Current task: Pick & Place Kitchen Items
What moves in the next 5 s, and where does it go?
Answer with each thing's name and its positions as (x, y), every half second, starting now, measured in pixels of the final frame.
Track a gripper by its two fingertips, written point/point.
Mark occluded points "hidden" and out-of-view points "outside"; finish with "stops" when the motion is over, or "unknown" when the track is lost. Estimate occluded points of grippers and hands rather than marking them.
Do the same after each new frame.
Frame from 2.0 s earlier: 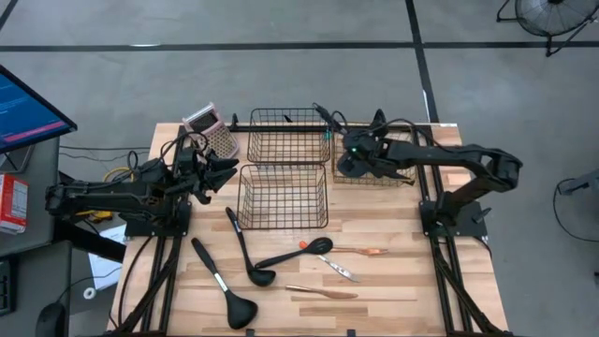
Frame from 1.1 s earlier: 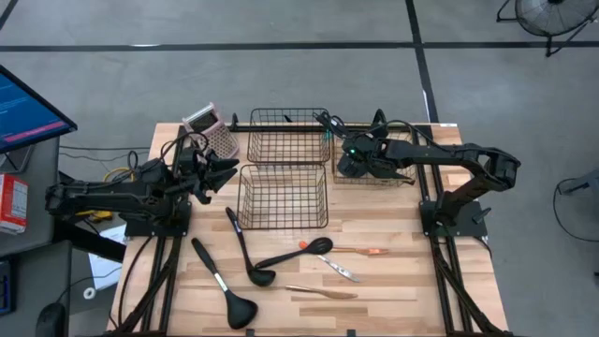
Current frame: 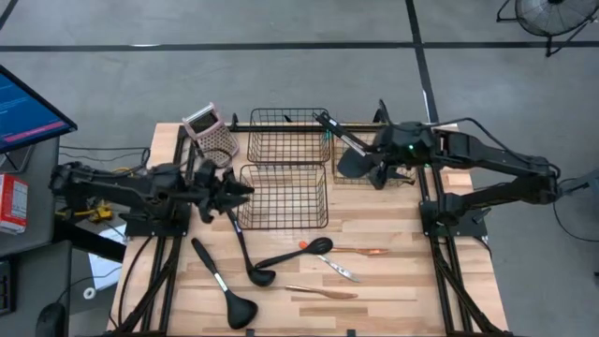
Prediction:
black ladle with labelled handle: (249, 251) (249, 251) (249, 251) (249, 251) (241, 252) (231, 252) (238, 215) (238, 172) (256, 160) (273, 150) (282, 147)
robot's left gripper: (255, 192)/(251, 200) (255, 250)/(253, 260) (260, 271)/(258, 282) (264, 276)/(262, 287) (261, 284)/(261, 285) (266, 275)/(266, 275) (256, 204)/(256, 205) (235, 141)/(235, 141) (252, 128)/(252, 128) (263, 123)/(263, 123) (272, 120)/(272, 120)
robot's right gripper: (355, 165)/(363, 150) (362, 180)/(368, 164) (365, 192)/(370, 174) (368, 196)/(371, 178) (368, 196)/(371, 178) (367, 196)/(371, 178) (354, 190)/(358, 172) (332, 170)/(335, 152) (298, 176)/(300, 160) (286, 182)/(289, 168) (286, 178)/(287, 166)

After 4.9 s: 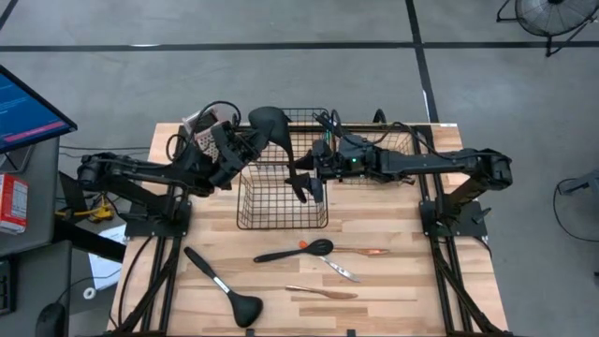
black ladle with labelled handle: (282, 147) (283, 148) (293, 121) (317, 112) (322, 137) (315, 157) (312, 163) (311, 167) (308, 179) (305, 177) (300, 168)
robot's left gripper: (273, 121)/(272, 121) (273, 121)/(273, 121) (279, 126)/(275, 129) (286, 134)/(283, 140) (262, 131)/(265, 140) (264, 140)/(269, 153) (291, 161)/(293, 181) (297, 158)/(298, 177) (297, 152)/(299, 167) (296, 159)/(297, 163) (295, 155)/(295, 155)
robot's right gripper: (285, 180)/(287, 166) (286, 177)/(286, 173) (296, 152)/(296, 150) (324, 140)/(325, 137) (334, 157)/(336, 155) (322, 186)/(323, 185) (320, 187)/(321, 185) (321, 184)/(322, 183) (317, 193)/(318, 192) (315, 190)/(316, 189) (307, 174)/(307, 168)

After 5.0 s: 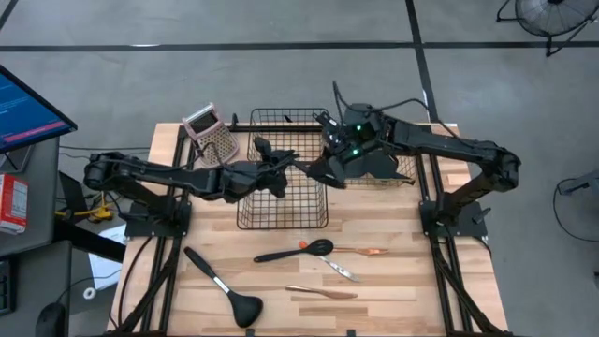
black ladle with labelled handle: (300, 168) (283, 140) (277, 117) (287, 114) (293, 120) (295, 121) (296, 124) (297, 126) (298, 130) (298, 133) (289, 141)
robot's left gripper: (295, 155)/(295, 155) (289, 142)/(289, 142) (277, 108)/(277, 108) (294, 114)/(295, 114) (297, 118)/(298, 118) (296, 119)/(296, 119) (299, 124)/(299, 124) (298, 124)/(299, 125) (297, 124)/(301, 126) (299, 126)/(302, 129) (291, 123)/(295, 131)
robot's right gripper: (307, 174)/(307, 168) (319, 147)/(314, 137) (389, 131)/(383, 119) (396, 135)/(393, 128) (383, 140)/(380, 133) (378, 143)/(375, 136) (378, 143)/(375, 136) (378, 143)/(375, 136) (378, 143)/(375, 137) stops

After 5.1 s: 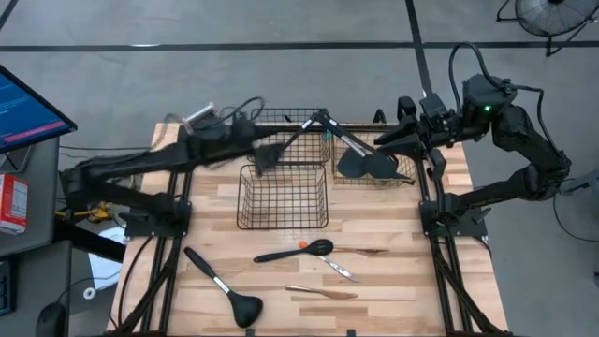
black ladle with steel neck: (226, 289) (226, 289) (226, 289) (226, 289) (226, 289) (230, 286) (234, 284) (243, 293) (257, 250) (223, 156) (226, 131)
robot's left gripper: (280, 132)/(284, 141) (246, 230)/(242, 242) (224, 268)/(218, 279) (218, 270)/(211, 281) (220, 271)/(213, 282) (218, 271)/(211, 281) (219, 276)/(217, 279) (227, 291)/(225, 294) (247, 271)/(246, 274) (229, 172)/(227, 175) (246, 152)/(245, 155)
robot's right gripper: (376, 149)/(374, 142) (376, 151)/(374, 144) (376, 154)/(374, 148) (376, 154)/(374, 148) (376, 154)/(374, 148) (376, 154)/(374, 148) (376, 154)/(374, 148) (376, 154)/(374, 148) (376, 153)/(374, 146) (368, 149)/(366, 142) (307, 160)/(306, 153)

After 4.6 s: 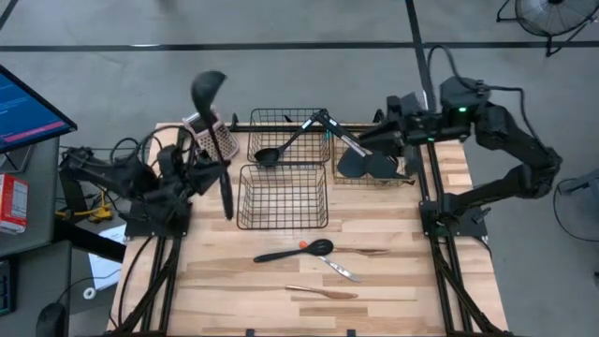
black ladle with steel neck: (214, 136) (229, 130) (244, 124) (252, 121) (264, 128) (274, 132) (279, 139) (284, 147) (277, 123) (267, 119) (267, 119)
robot's left gripper: (228, 162)/(226, 165) (249, 150)/(248, 153) (261, 151)/(259, 153) (267, 148)/(265, 151) (277, 155)/(275, 157) (282, 158)/(280, 161) (288, 159)/(283, 167) (296, 166)/(292, 174) (291, 155)/(291, 163) (281, 162)/(281, 163) (269, 162)/(269, 162)
robot's right gripper: (358, 144)/(357, 137) (298, 169)/(296, 160) (276, 183)/(268, 172) (276, 185)/(267, 174) (276, 185)/(271, 177) (277, 185)/(274, 180) (293, 172)/(291, 169) (319, 155)/(319, 154) (321, 157)/(321, 157) (323, 151)/(323, 151) (328, 151)/(328, 150)

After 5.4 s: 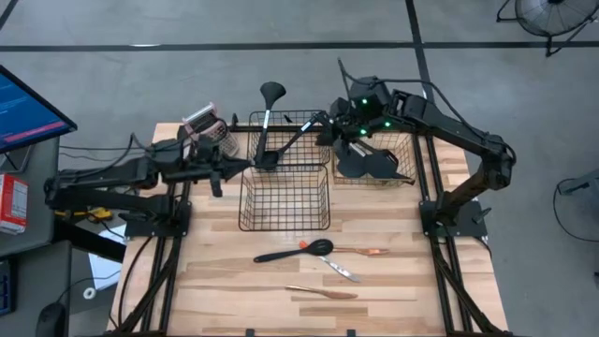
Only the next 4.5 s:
robot's left gripper: (251, 162)/(251, 162) (246, 167)/(246, 167) (243, 153)/(243, 153) (272, 145)/(276, 151) (272, 125)/(280, 132) (267, 124)/(278, 131) (266, 126)/(279, 131) (268, 128)/(280, 132) (264, 124)/(278, 129) (265, 129)/(279, 135)
robot's right gripper: (315, 145)/(317, 140) (284, 119)/(290, 111) (271, 113)/(277, 109) (315, 106)/(320, 96) (338, 108)/(343, 97) (332, 120)/(337, 109) (330, 122)/(336, 110) stops

